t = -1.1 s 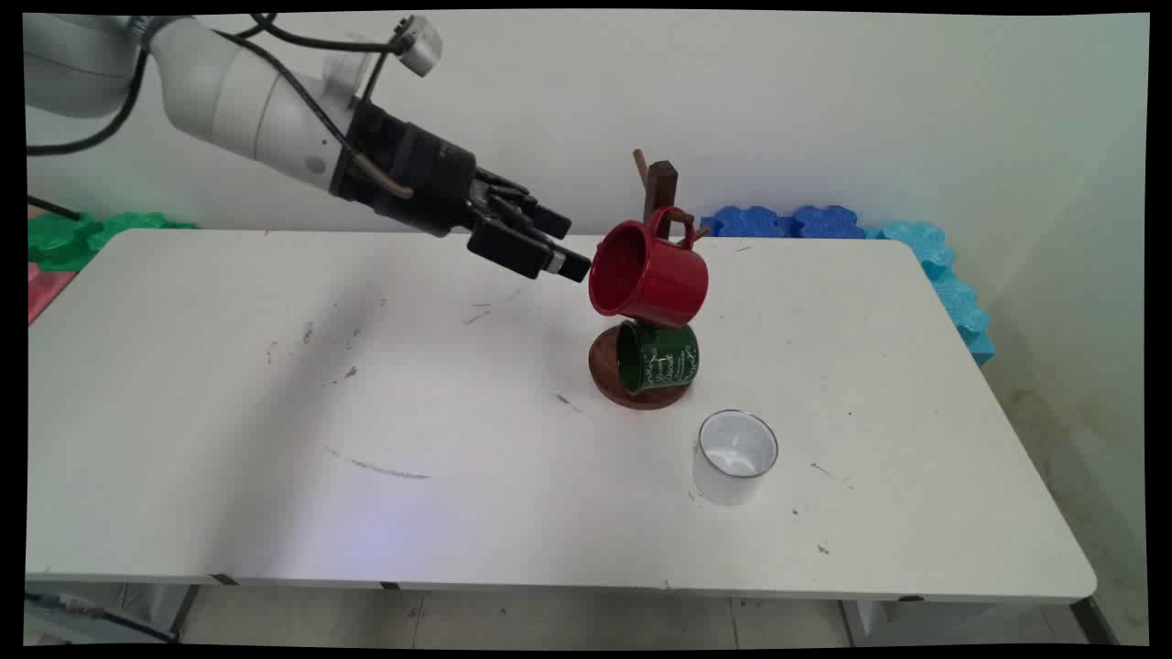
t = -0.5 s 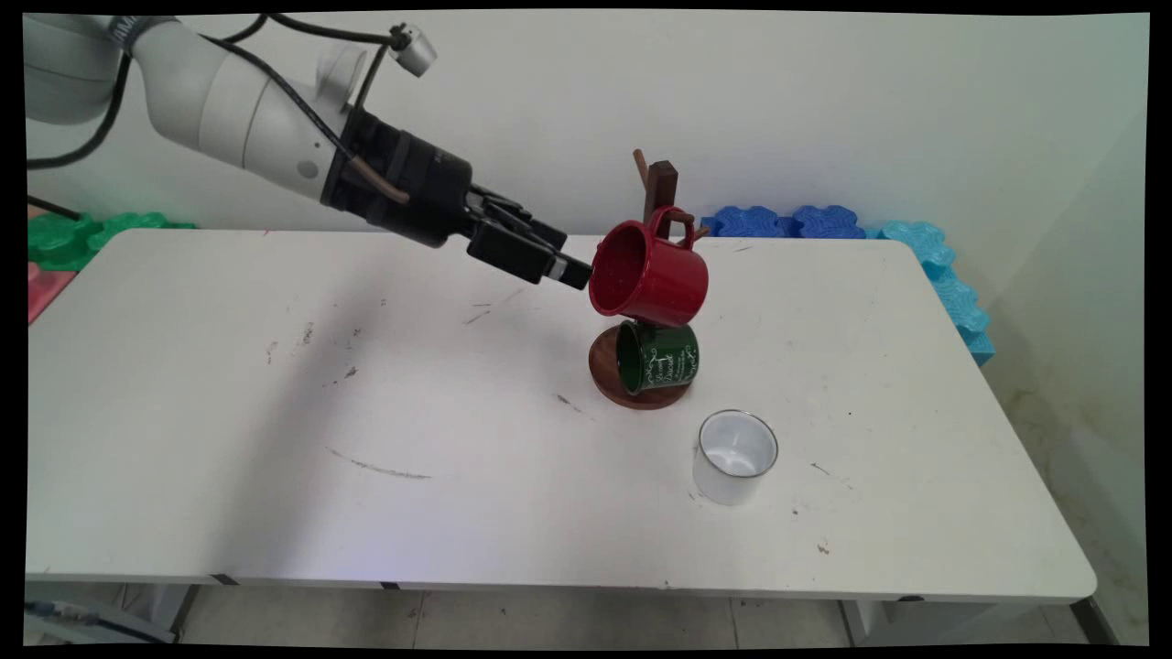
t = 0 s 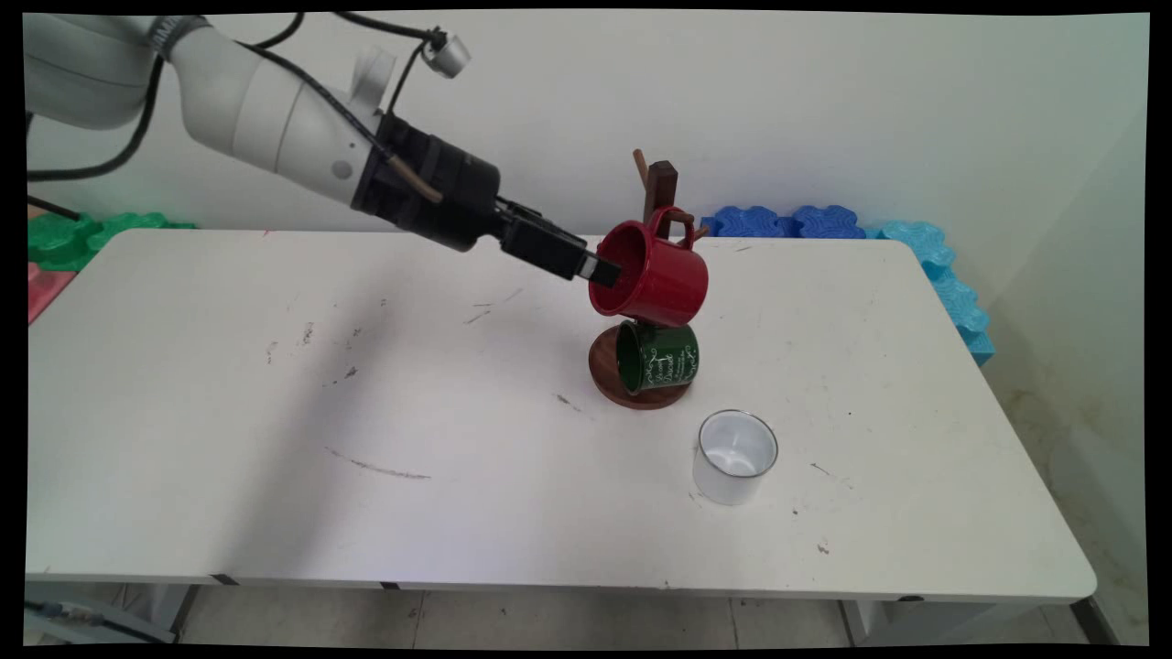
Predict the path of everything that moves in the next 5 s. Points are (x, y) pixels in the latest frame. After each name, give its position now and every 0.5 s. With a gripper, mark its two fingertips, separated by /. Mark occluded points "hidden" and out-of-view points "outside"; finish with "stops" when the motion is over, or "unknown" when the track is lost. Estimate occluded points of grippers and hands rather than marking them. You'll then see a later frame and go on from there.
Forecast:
red mug: (650, 271) (650, 271) (650, 271) (650, 271) (653, 271) (673, 273) (676, 271) (677, 269) (686, 262) (693, 264) (698, 274)
black robot gripper: (617, 276)/(584, 249) (652, 268)/(612, 249) (676, 265)/(630, 248) (692, 264)/(643, 251) (698, 266)/(653, 256) (686, 271)/(673, 267) (686, 269)/(676, 266) (688, 269)/(677, 265) (693, 262)/(683, 260) stops

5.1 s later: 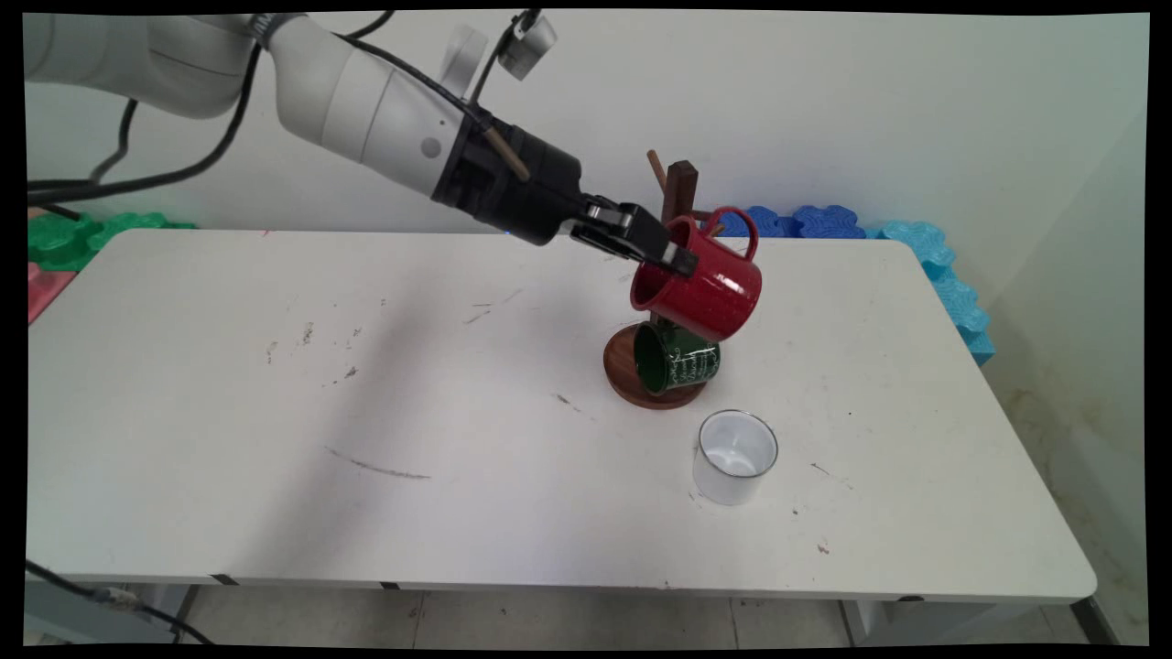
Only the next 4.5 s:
red mug: (700, 276) (677, 307) (615, 327) (548, 324) (498, 312) (485, 295) (483, 283) (483, 282) (482, 289) (480, 296)
black robot gripper: (694, 265)/(687, 264) (658, 277)/(654, 272) (597, 286)/(598, 279) (532, 288)/(534, 281) (484, 285)/(488, 277) (472, 274)/(476, 267) (473, 269)/(477, 262) (474, 276)/(478, 264) (472, 297)/(478, 269) (469, 317)/(478, 275)

